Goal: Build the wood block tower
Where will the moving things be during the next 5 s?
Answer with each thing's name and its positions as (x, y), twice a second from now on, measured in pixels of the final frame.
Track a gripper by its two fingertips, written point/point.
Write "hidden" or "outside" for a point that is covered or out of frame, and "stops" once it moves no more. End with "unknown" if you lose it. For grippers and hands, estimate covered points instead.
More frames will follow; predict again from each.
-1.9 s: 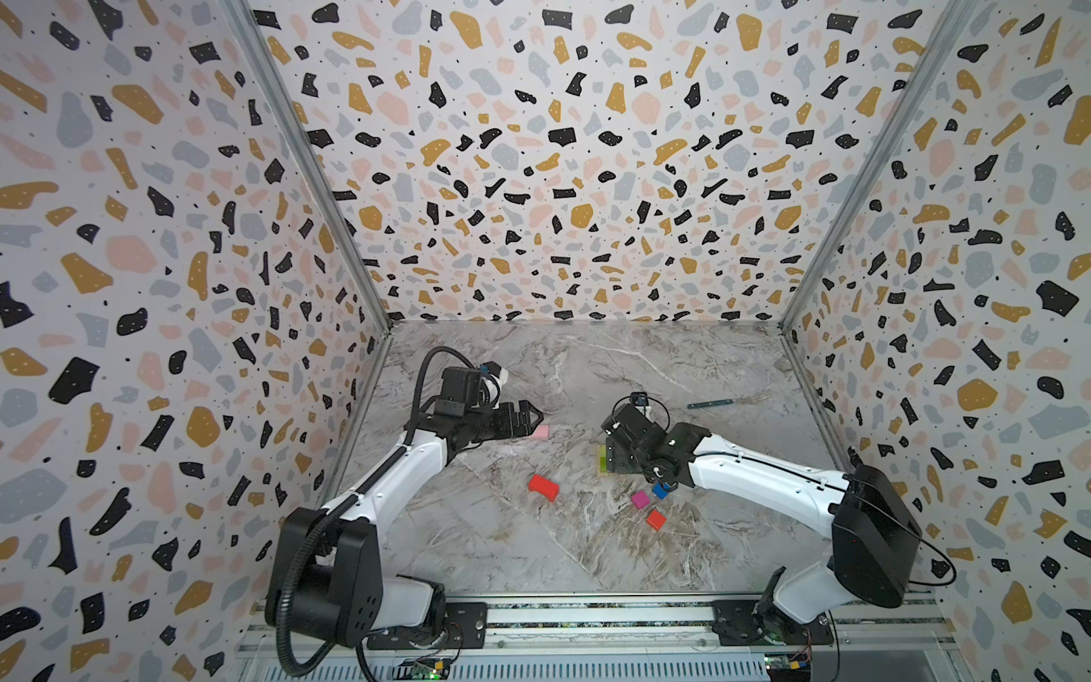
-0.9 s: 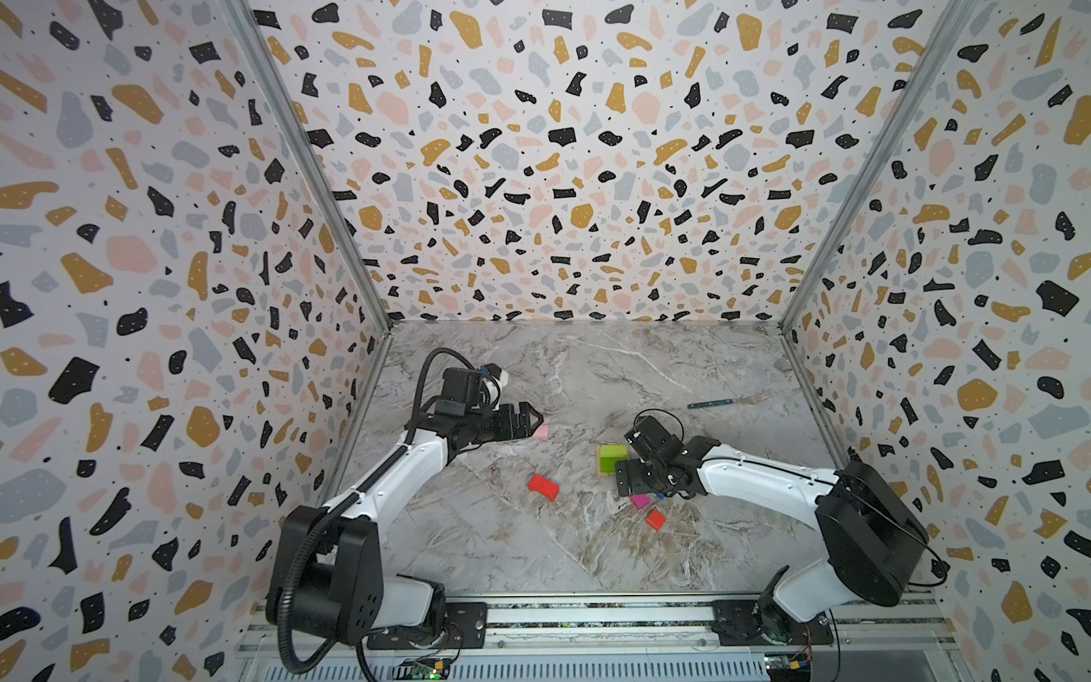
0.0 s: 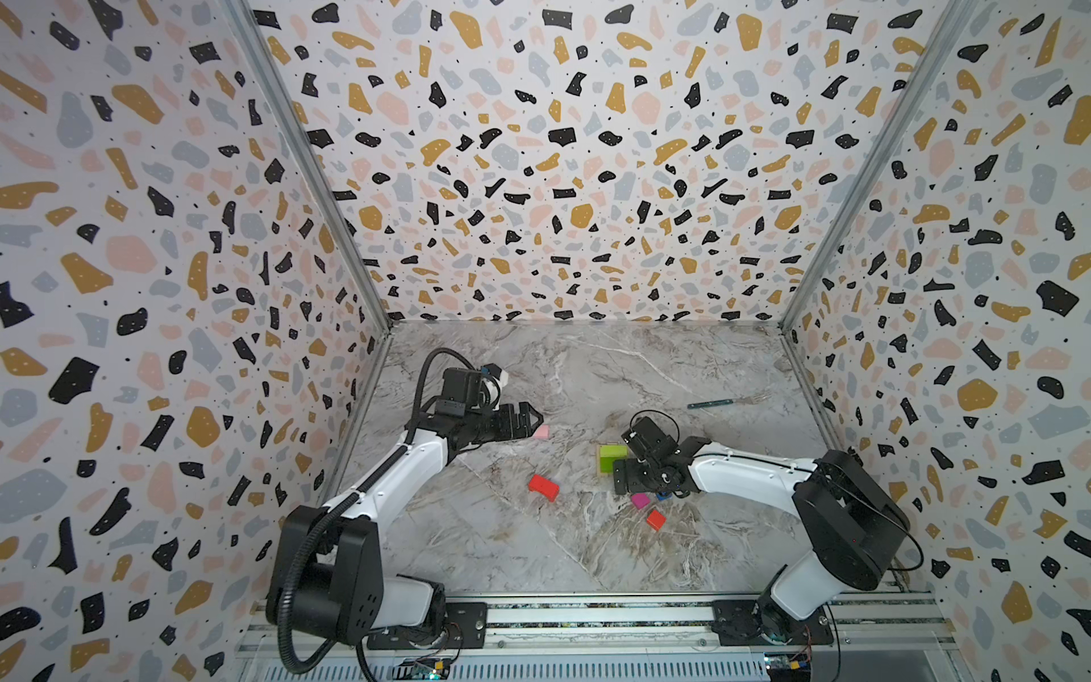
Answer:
right gripper: (617, 493)/(615, 462) (616, 490)/(614, 460) (615, 488)/(614, 458) (615, 488)/(614, 457) (615, 488)/(614, 457) (615, 488)/(614, 457) (618, 488)/(615, 457) (623, 488)/(617, 457) (620, 493)/(610, 465) (607, 504)/(588, 482) (590, 506)/(570, 486)

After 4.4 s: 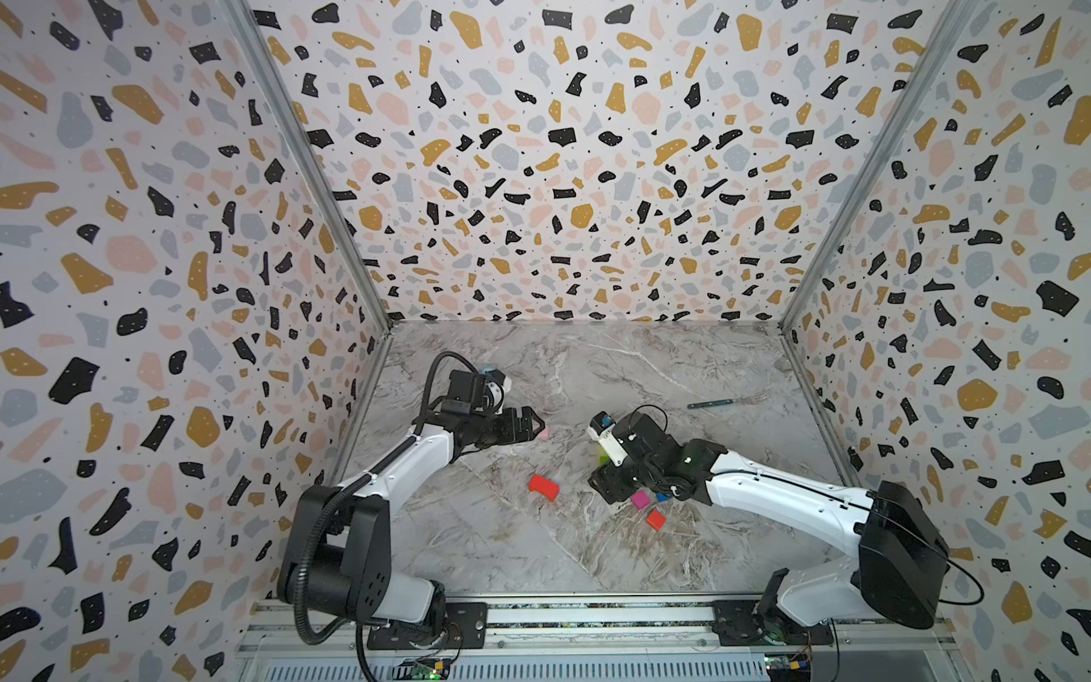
long red block: (544, 486) (544, 486) (544, 486) (544, 486) (552, 475) (561, 464) hidden hidden hidden hidden hidden
left gripper: (545, 421)/(545, 426) (536, 419)/(536, 424) (527, 417)/(527, 422) (518, 414)/(518, 419) (522, 415)/(522, 420) (525, 416)/(525, 421) (540, 419)/(540, 425) (557, 421)/(557, 426) stops
right gripper: (610, 503)/(592, 481) (593, 506)/(573, 485) (576, 509)/(555, 489) (559, 511)/(537, 493) (566, 500)/(549, 483) (573, 488)/(561, 472) (598, 472)/(595, 454) stops

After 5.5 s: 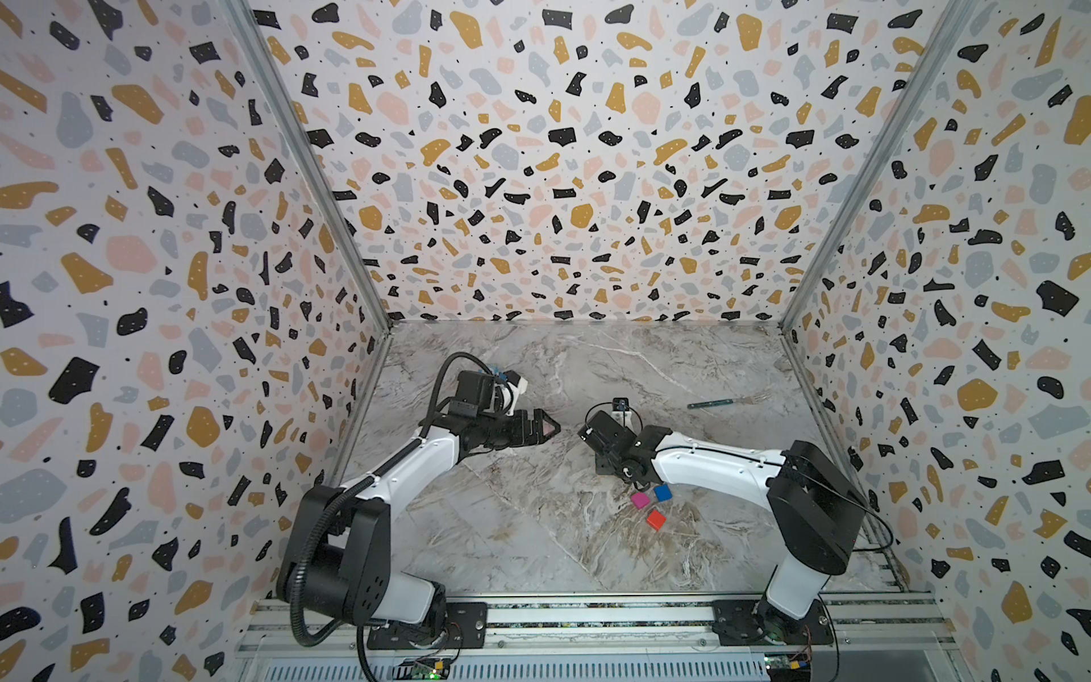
right gripper: (602, 469)/(600, 450) (602, 469)/(600, 450) (601, 469)/(599, 450) (600, 469)/(599, 450) (600, 469)/(598, 450) (599, 469)/(597, 450) (598, 469)/(597, 450) (598, 469)/(597, 450) (598, 469)/(597, 450) (593, 472)/(593, 443) (589, 463)/(581, 436)

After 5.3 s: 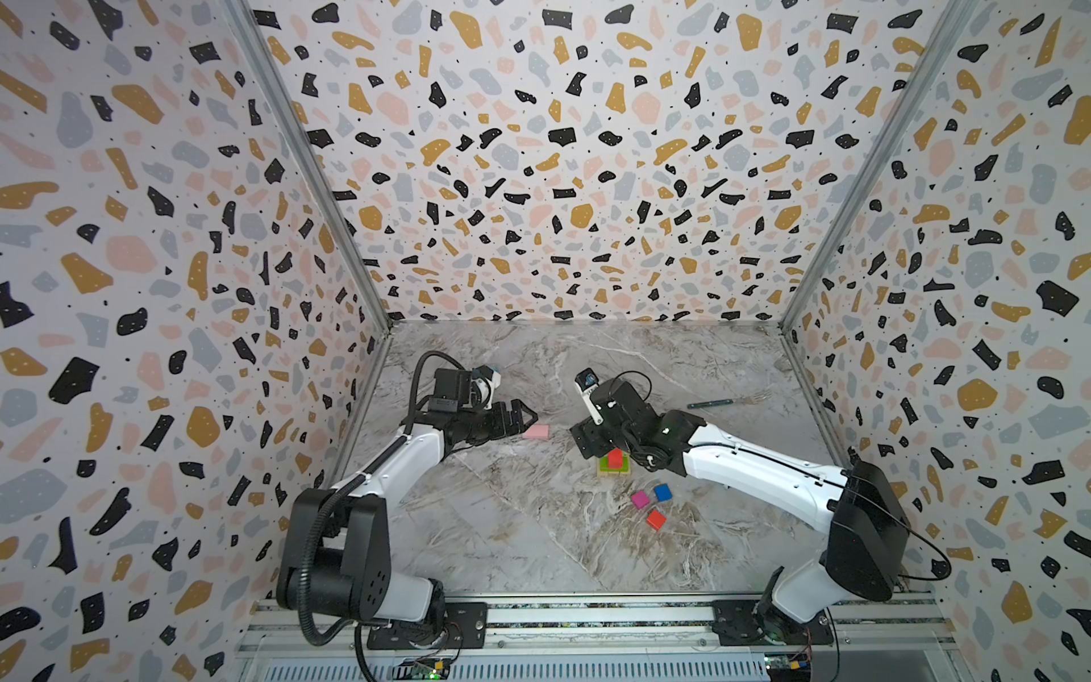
left gripper: (539, 414)/(539, 419) (513, 406)/(513, 411) (501, 402)/(501, 407) (501, 402)/(501, 407) (503, 402)/(503, 407) (504, 404)/(504, 409) (515, 404)/(515, 409) (534, 408)/(534, 413) stops
right gripper: (586, 457)/(573, 431) (568, 460)/(547, 440) (551, 455)/(530, 440) (547, 452)/(529, 438) (549, 450)/(530, 437) (552, 449)/(533, 435) (560, 441)/(546, 427) (586, 403)/(578, 386) (623, 420)/(620, 399) (617, 445)/(615, 427) (609, 451)/(608, 433)

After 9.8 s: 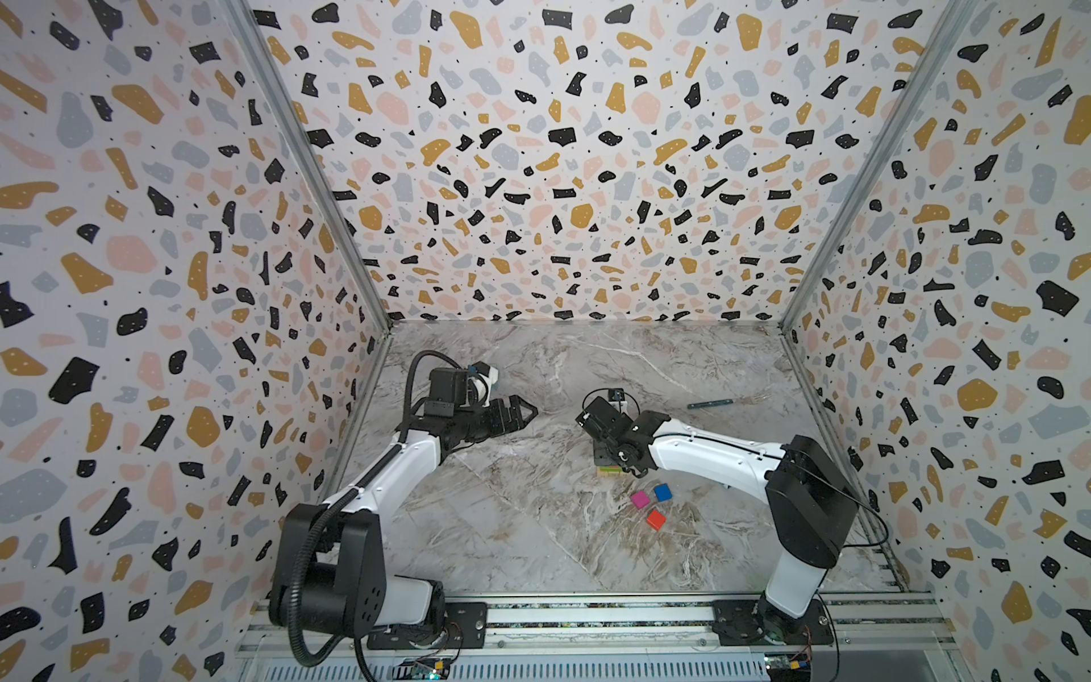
left gripper: (539, 409)/(539, 414) (539, 409)/(539, 414) (556, 418)/(556, 423) (570, 443)/(570, 448) (585, 462)/(585, 467) (591, 458)/(591, 463) (598, 454)/(598, 459) (603, 452)/(603, 457) stops
right gripper: (598, 464)/(597, 440) (598, 464)/(597, 438) (603, 455)/(602, 428) (633, 472)/(630, 445) (643, 489)/(638, 460) (641, 490)/(635, 461) stops

